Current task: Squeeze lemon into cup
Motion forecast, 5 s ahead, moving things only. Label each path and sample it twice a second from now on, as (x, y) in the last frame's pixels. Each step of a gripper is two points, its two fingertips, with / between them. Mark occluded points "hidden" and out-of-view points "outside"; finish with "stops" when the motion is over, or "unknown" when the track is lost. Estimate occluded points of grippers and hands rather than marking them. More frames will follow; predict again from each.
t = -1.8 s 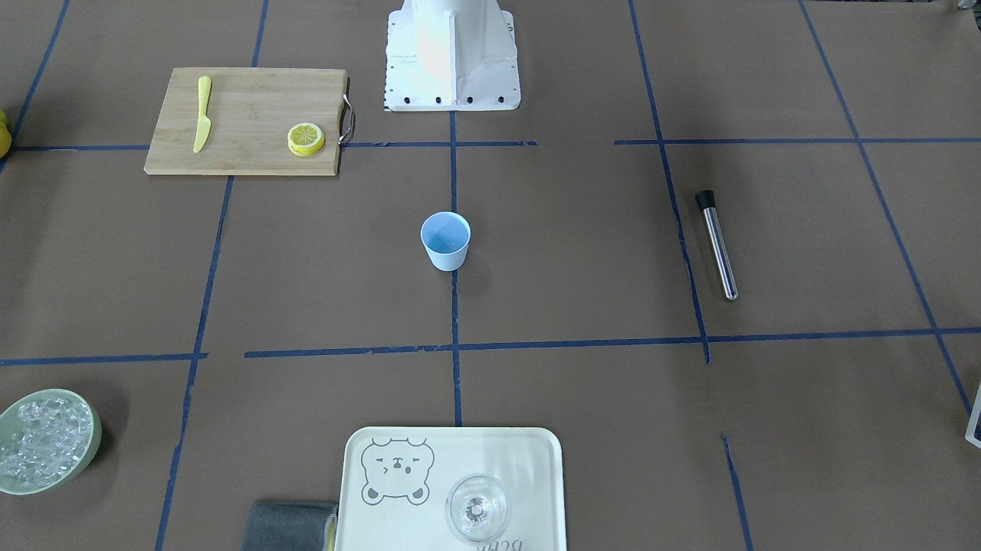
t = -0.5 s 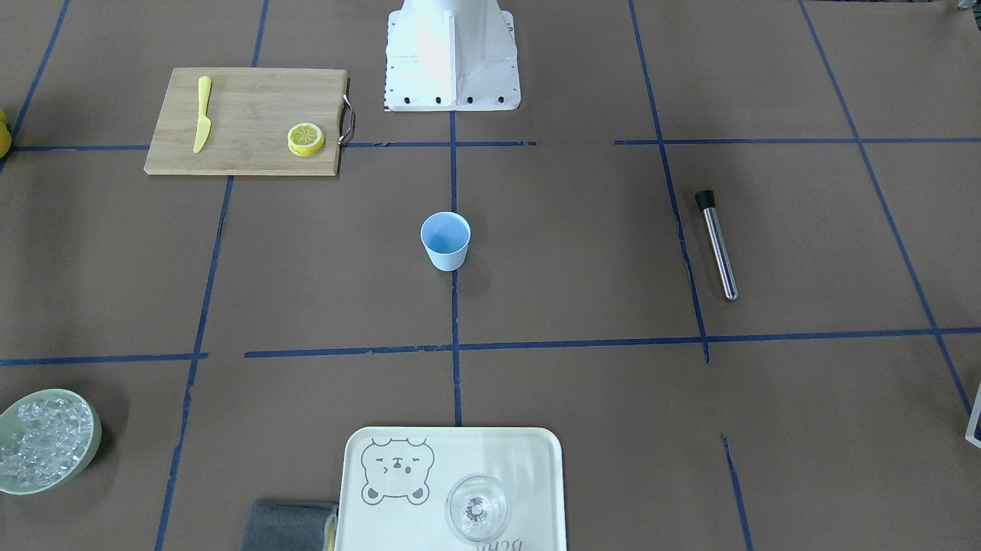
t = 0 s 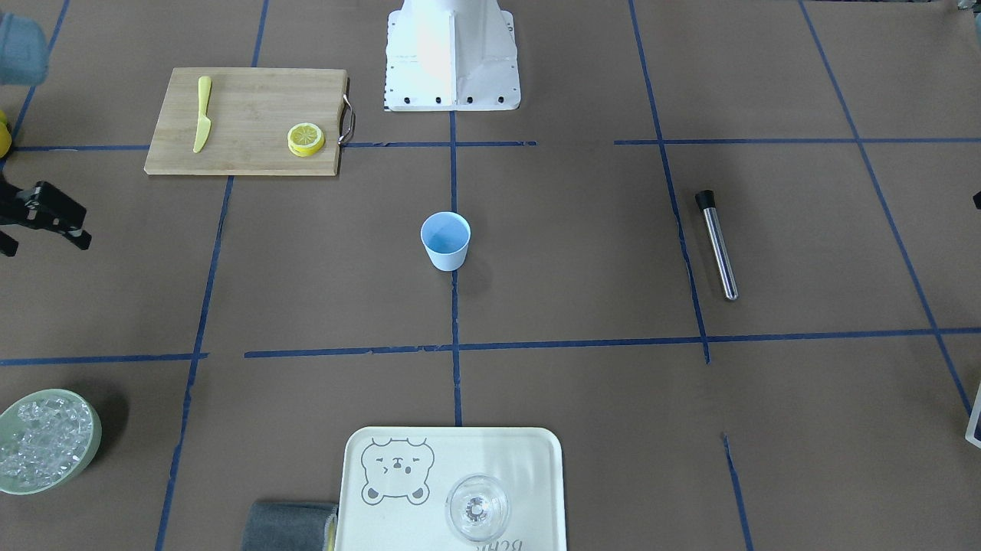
robot's left gripper: outside/(977, 205) (948, 241)/(887, 228) (888, 246)/(829, 235) (840, 246)/(784, 236) (810, 247)/(755, 237) stops
robot's right gripper: (86, 243)/(18, 250) (212, 205)/(152, 208) (285, 174)/(231, 177) (326, 154)/(276, 156) (334, 146)/(286, 147) (329, 144)/(281, 144) (327, 143)/(280, 143) (329, 143)/(282, 143) (330, 142)/(285, 142) (323, 144)/(287, 144) (321, 145)/(289, 145)

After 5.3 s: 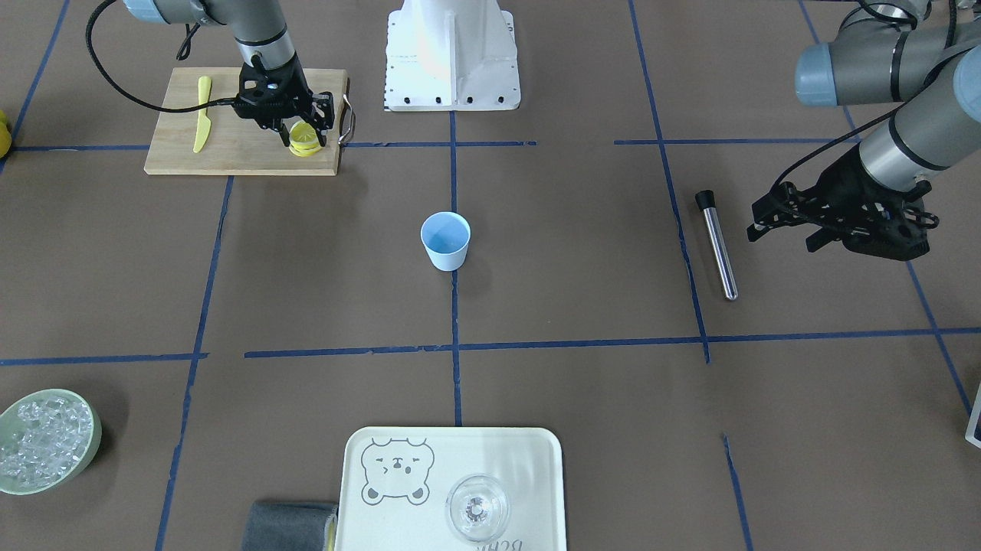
yellow lemon slice: (304, 133) (305, 129) (302, 129) (310, 138) (319, 149) (366, 173) (418, 199) (442, 224) stops
robot's right gripper: (321, 145)/(289, 145) (323, 140)/(291, 140) (321, 137)/(288, 138) (311, 149)/(280, 149) (337, 167)/(305, 163) (394, 193)/(361, 188) (440, 215)/(406, 209) (462, 241)/(428, 235) (464, 248)/(431, 242) (464, 239)/(431, 233) (462, 237)/(425, 230)

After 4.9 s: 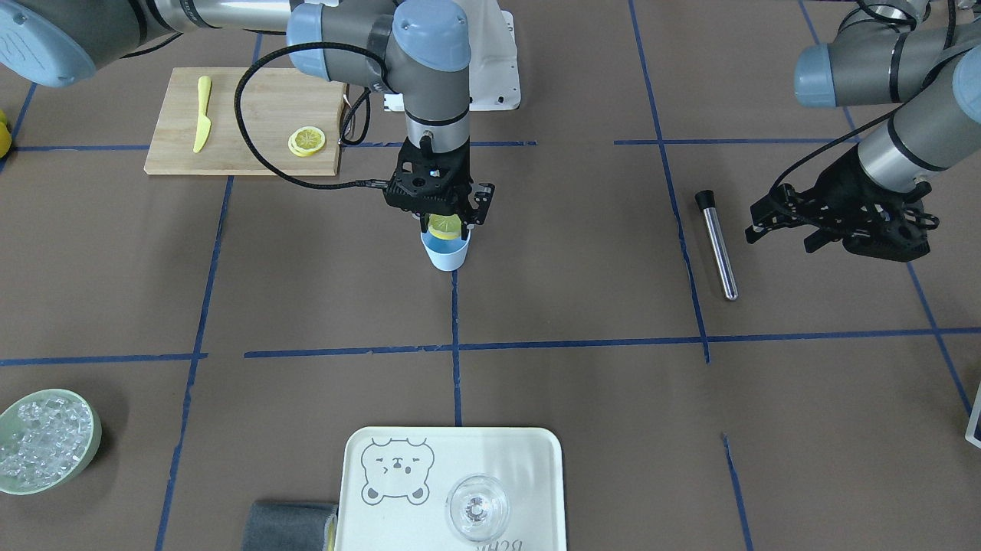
yellow lemon slice: (444, 225) (444, 237) stops
robot's left gripper: (804, 247)/(750, 238) (804, 247)/(750, 238) (795, 247)/(741, 238) (781, 246)/(729, 241) (760, 246)/(712, 247) (733, 243)/(686, 245) (735, 245)/(689, 248) (743, 251)/(696, 253) (741, 251)/(700, 254) (724, 253)/(710, 254) (724, 251)/(709, 252)
robot's right gripper: (462, 237)/(426, 230) (466, 236)/(417, 228) (453, 239)/(396, 229) (350, 252)/(287, 247) (255, 262)/(185, 262) (216, 256)/(144, 258) stops

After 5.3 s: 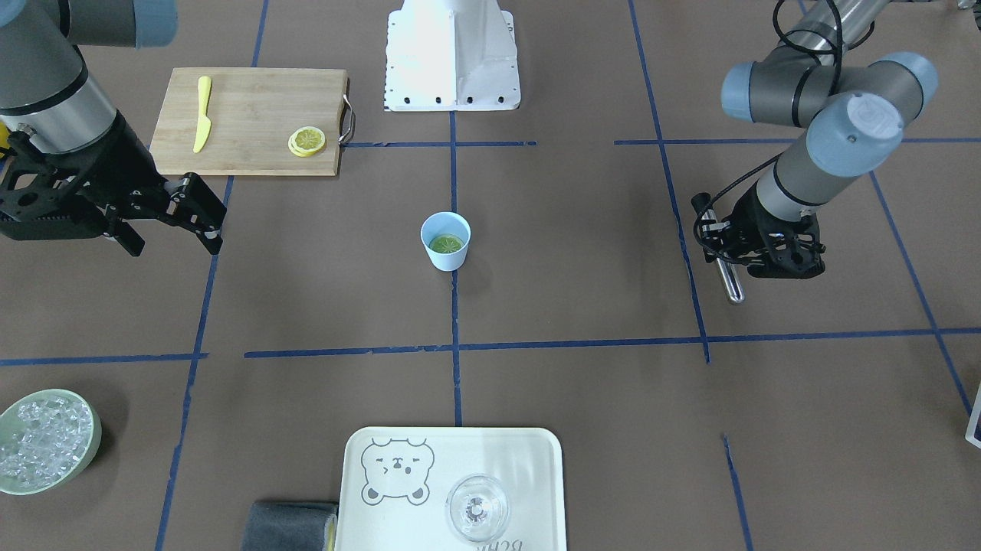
steel muddler with black tip: (717, 248) (707, 278) (680, 280) (643, 265) (603, 247) (547, 215) (491, 183) (474, 183) (458, 183) (446, 186) (446, 198)
robot's left gripper: (725, 257)/(709, 256) (735, 292)/(716, 293) (688, 303)/(668, 301) (683, 307)/(660, 303) (608, 263)/(585, 254) (540, 226)/(517, 214) (500, 200)/(479, 190) (478, 191)/(458, 183) (467, 192)/(448, 184) (451, 199)/(432, 192) (451, 207)/(432, 200)
robot's right gripper: (216, 249)/(144, 251) (214, 249)/(142, 250) (197, 247)/(126, 246) (129, 244)/(55, 243) outside outside outside stops

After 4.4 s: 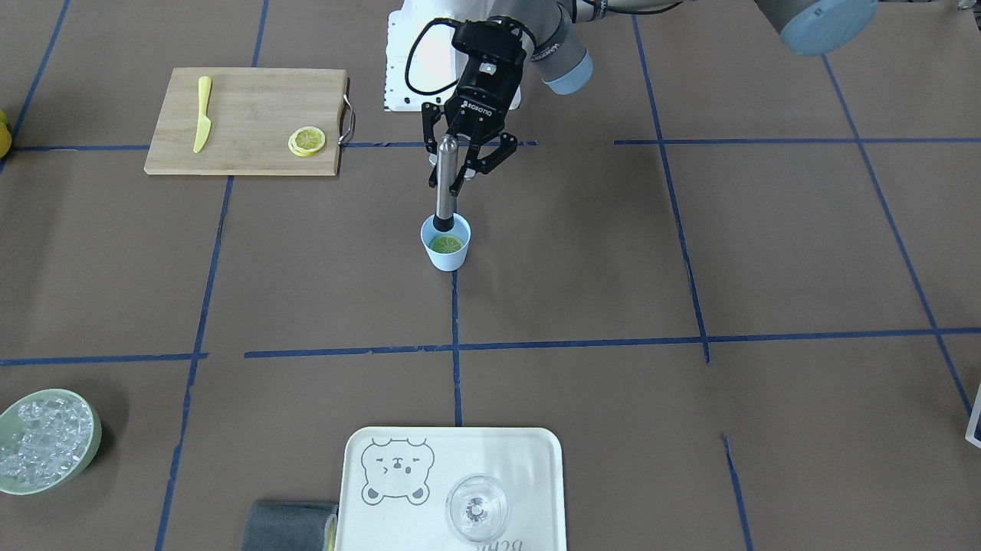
steel muddler with black tip: (446, 184) (446, 196) (446, 206) (444, 204) (443, 201) (443, 198) (474, 188) (504, 178) (535, 168) (568, 170) (607, 175)
robot's left gripper: (453, 196)/(434, 189) (450, 205)/(432, 198) (454, 218)/(436, 211) (455, 226)/(438, 219) (456, 228)/(439, 222) (447, 209)/(429, 201) (445, 171)/(425, 162) (509, 192)/(490, 182) (540, 185)/(522, 174) (564, 186)/(547, 174) (623, 188)/(606, 181)

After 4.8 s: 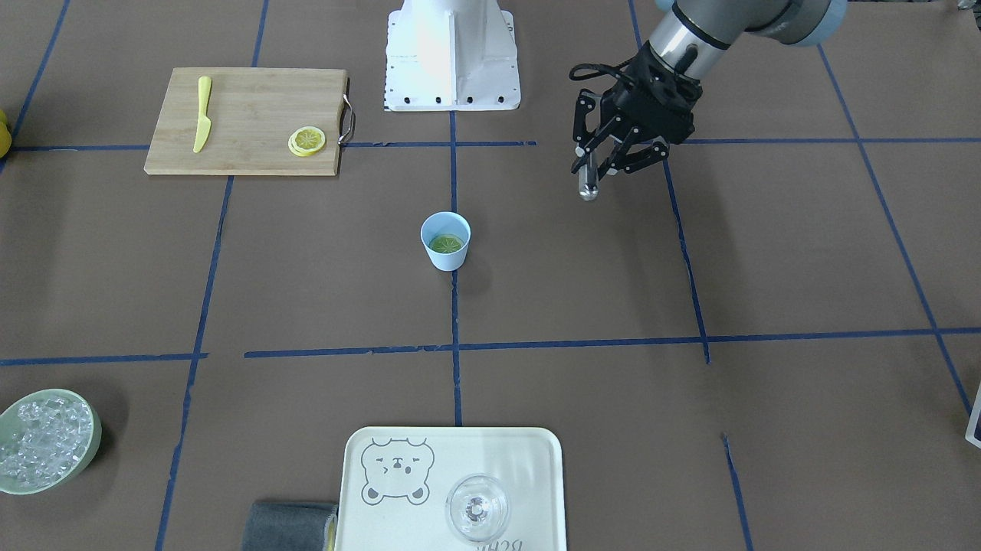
steel muddler with black tip: (587, 171) (637, 181) (688, 195) (742, 218) (796, 241) (803, 252) (804, 259) stops
robot's left gripper: (593, 183)/(577, 173) (652, 193)/(634, 190) (693, 200)/(676, 198) (749, 220)/(732, 218) (806, 249)/(790, 250) (811, 260)/(795, 261) (811, 267)/(793, 268) (825, 265)/(783, 267) (848, 266)/(793, 267) (979, 267)/(911, 263) outside

